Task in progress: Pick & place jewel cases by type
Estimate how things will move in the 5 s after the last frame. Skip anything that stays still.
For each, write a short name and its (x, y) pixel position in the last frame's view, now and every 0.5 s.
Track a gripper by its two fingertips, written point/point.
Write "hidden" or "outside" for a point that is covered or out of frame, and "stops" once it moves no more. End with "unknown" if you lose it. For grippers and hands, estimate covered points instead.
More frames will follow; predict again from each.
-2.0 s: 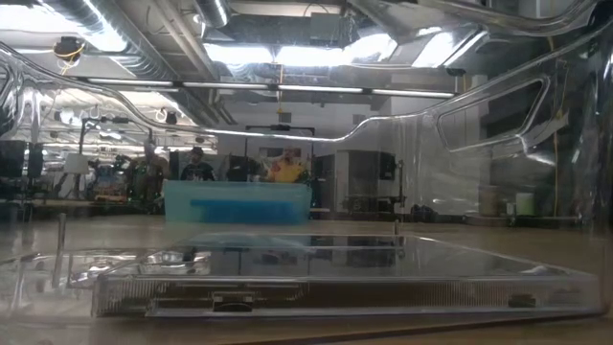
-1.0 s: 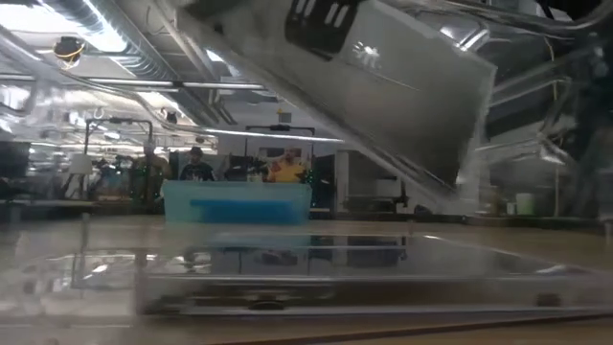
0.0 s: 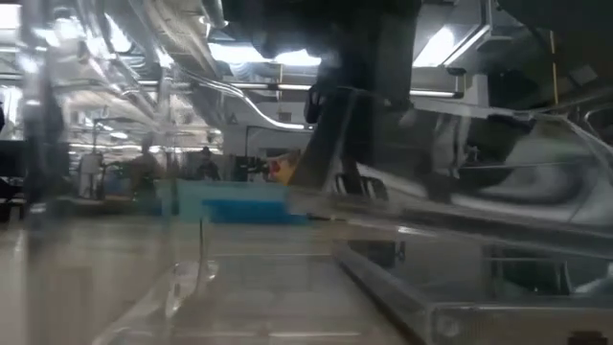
clear jewel case: (460, 174) (479, 257) stops
clear jewel case: hidden hidden hidden hidden hidden (5, 245) (101, 240) (154, 236) (207, 232) (261, 228) (261, 228)
robot's left gripper: outside outside outside outside outside outside (141, 243)/(141, 243) (231, 223)/(231, 223) (278, 221)/(278, 221) (293, 114)/(293, 114) (255, 167)/(255, 167)
robot's right gripper: (398, 92)/(389, 113) (398, 68)/(384, 95) (342, 15)/(341, 23) (377, 12)/(377, 19) (419, 15)/(417, 25) (420, 16)/(416, 24) (421, 27)/(415, 34) (402, 77)/(402, 84) (375, 125)/(376, 132) (377, 151)/(376, 155) (377, 184)/(377, 185)

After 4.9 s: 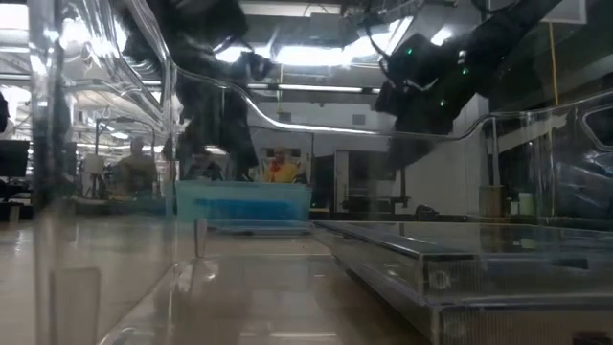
clear jewel case: (261, 228) (261, 228) (261, 228) (262, 228) (268, 228) (292, 227) (295, 210) (304, 187) (305, 181) (306, 180) (287, 159)
robot's left gripper: (254, 162)/(255, 162) (237, 180)/(248, 169) (179, 211)/(209, 195) (183, 234)/(212, 221) (207, 229)/(233, 215) (243, 234)/(267, 217) (257, 201)/(277, 184) (281, 168)/(300, 148) (289, 182)/(306, 162) (295, 173)/(300, 168) (285, 143)/(286, 142)
robot's right gripper: (377, 173)/(377, 173) (367, 200)/(367, 200) (348, 205)/(348, 205) (353, 218)/(353, 218) (352, 229)/(352, 230) (355, 233)/(354, 233) (354, 233)/(354, 233) (350, 231)/(350, 232) (351, 232)/(351, 232) (353, 227)/(353, 227) (364, 199)/(364, 199)

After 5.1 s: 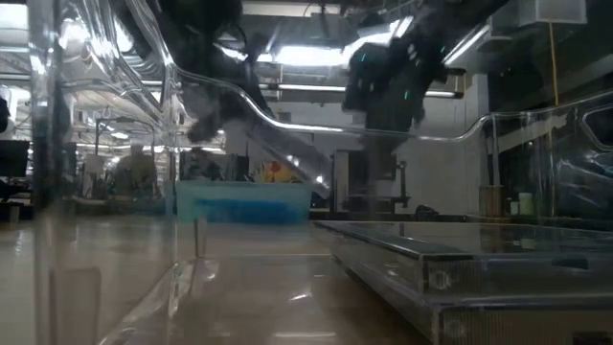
clear jewel case: (283, 153) (247, 54) hidden hidden hidden hidden hidden hidden hidden hidden hidden
robot's left gripper: (279, 131)/(279, 130) (253, 44)/(253, 43) outside outside outside outside outside outside outside outside outside
robot's right gripper: (360, 176)/(360, 176) (380, 41)/(380, 41) (423, 1)/(423, 1) outside stops

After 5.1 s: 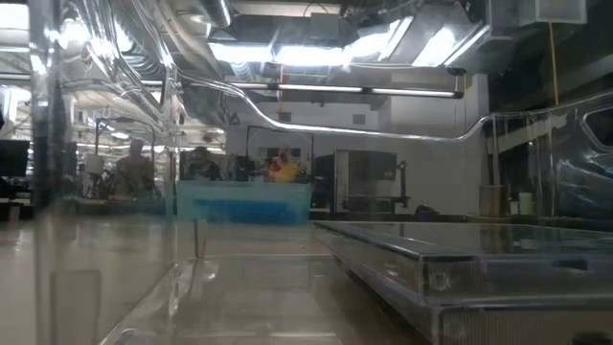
clear jewel case: hidden hidden hidden hidden hidden (515, 19) (531, 41) (546, 62) (532, 86) (484, 115) (450, 212)
robot's left gripper: outside outside outside outside outside outside (426, 1)/outside outside outside outside outside
robot's right gripper: outside (431, 5)/(431, 5) (434, 7)/(434, 7) outside outside (447, 5)/(446, 5) (448, 6)/(448, 7) (449, 7)/(448, 7) (450, 8)/(449, 8) (457, 10)/(457, 11) (461, 8)/(461, 8)

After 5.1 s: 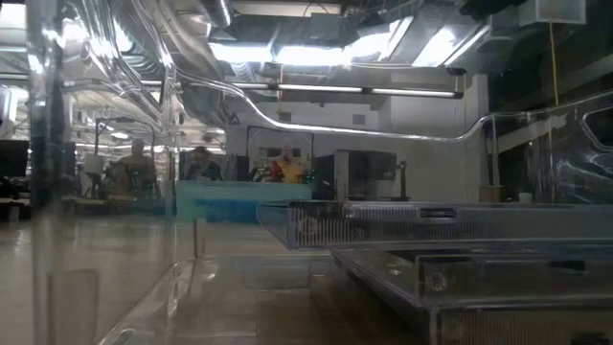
robot's left gripper: outside outside (256, 36)/(256, 36) (175, 45)/(175, 45) (165, 41)/(165, 41) (160, 85)/(159, 84) stops
robot's right gripper: (461, 7)/(461, 7) outside outside outside outside outside outside outside (531, 53)/(531, 54) (543, 52)/(539, 55) (543, 52)/(539, 55)

